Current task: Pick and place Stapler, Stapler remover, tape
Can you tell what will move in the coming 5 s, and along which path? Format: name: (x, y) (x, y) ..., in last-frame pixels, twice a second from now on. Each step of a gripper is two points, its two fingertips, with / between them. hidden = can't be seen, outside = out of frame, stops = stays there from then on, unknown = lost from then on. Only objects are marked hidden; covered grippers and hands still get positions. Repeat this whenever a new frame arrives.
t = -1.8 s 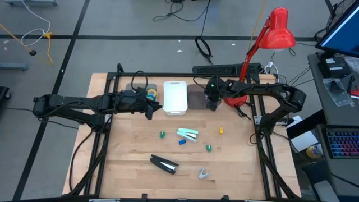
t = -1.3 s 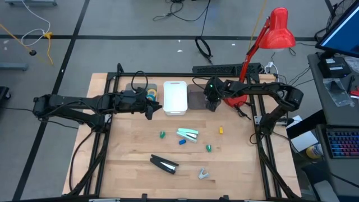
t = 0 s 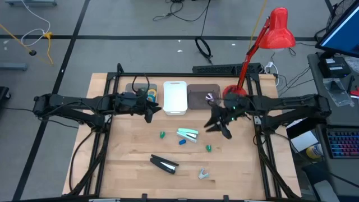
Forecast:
robot's left gripper: (159, 105)/(162, 108) (158, 110)/(160, 114) (149, 113)/(151, 118) (145, 117)/(146, 122) (144, 118)/(144, 123) (143, 115)/(145, 120) (141, 116)/(143, 120) (143, 121)/(144, 125) stops
robot's right gripper: (206, 131)/(205, 127) (208, 153)/(205, 149) (202, 163)/(200, 158) (198, 166)/(196, 162) (206, 164)/(204, 159) (205, 164)/(203, 159) (204, 168)/(201, 163) (203, 171)/(201, 166) (202, 172)/(199, 167) stops

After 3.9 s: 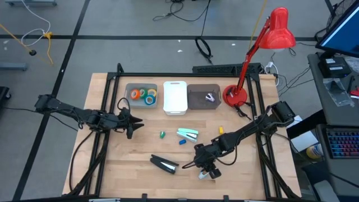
grey staple remover: (203, 174) (203, 174) (203, 174) (202, 173) (200, 171) (196, 155) (194, 105) (200, 89) (200, 93) (199, 95) (198, 97)
robot's right gripper: (201, 172)/(199, 167) (202, 172)/(200, 167) (201, 172)/(199, 169) (201, 171)/(201, 169) (200, 168)/(200, 168) (195, 154)/(195, 154) (197, 102)/(197, 102) (202, 87)/(202, 87) (202, 91)/(202, 91) (199, 94)/(199, 94) (198, 95)/(198, 95)

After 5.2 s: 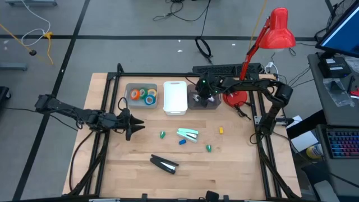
robot's left gripper: (144, 123)/(145, 127) (144, 123)/(145, 128) (144, 124)/(145, 129) (145, 125)/(145, 128) (145, 126)/(145, 131) (144, 129)/(143, 134) (143, 132)/(142, 137) stops
robot's right gripper: (198, 95)/(198, 95) (198, 91)/(199, 89) (192, 103)/(192, 100) (192, 126)/(191, 124) (186, 139)/(185, 136) (177, 151)/(177, 148) (171, 158)/(171, 155) (174, 163)/(173, 156) (172, 164)/(171, 158) (173, 166)/(172, 160) (173, 165)/(173, 162)

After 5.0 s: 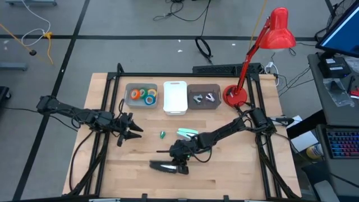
black stapler: (164, 167) (162, 164) (159, 162) (157, 160) (156, 158) (156, 156) stops
robot's left gripper: (143, 132)/(142, 137) (143, 132)/(142, 137) (143, 132)/(142, 137) (143, 132)/(142, 135) (143, 131)/(140, 136) (141, 134)/(138, 140) (145, 136)/(143, 143) (144, 142)/(142, 149) (144, 143)/(140, 151) (145, 142)/(141, 155) (147, 147)/(144, 160)
robot's right gripper: (173, 165)/(173, 162) (172, 162)/(172, 161) (169, 160)/(169, 159) (166, 158)/(166, 157) (165, 157)/(165, 157) (164, 155)/(164, 155) (165, 153)/(165, 152) stops

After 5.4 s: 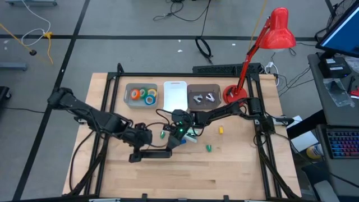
black stapler: (155, 154) (155, 153) (155, 151) (155, 148) (153, 148) (148, 145) (143, 141) (143, 138) (147, 135) (158, 117) (168, 93)
robot's left gripper: (149, 142)/(147, 156) (152, 143)/(151, 158) (152, 142)/(150, 156) (151, 145)/(150, 151) (146, 144)/(145, 150) (142, 143)/(142, 149) (135, 139)/(135, 145) (132, 138)/(132, 144) (138, 138)/(139, 143) (156, 122)/(160, 125) (169, 95)/(174, 95)
robot's right gripper: (165, 152)/(165, 152) (164, 151)/(164, 151) (164, 151)/(164, 151) (164, 151)/(165, 151) (162, 147)/(162, 146) (161, 144)/(161, 144) (163, 146)/(163, 146) (175, 154)/(175, 153) (195, 143)/(195, 143) (215, 134)/(215, 134) (221, 133)/(221, 133)

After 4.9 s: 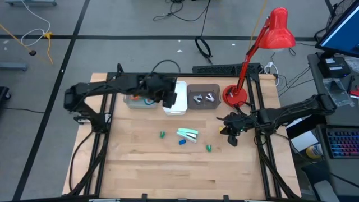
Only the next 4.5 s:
robot's left gripper: (166, 97)/(171, 98) (173, 93)/(178, 93) (169, 98)/(174, 97) (167, 100)/(172, 100) (166, 100)/(171, 100) (166, 99)/(171, 99) (166, 101)/(171, 101) (166, 101)/(172, 101) (165, 100)/(172, 100) (168, 94)/(175, 95)

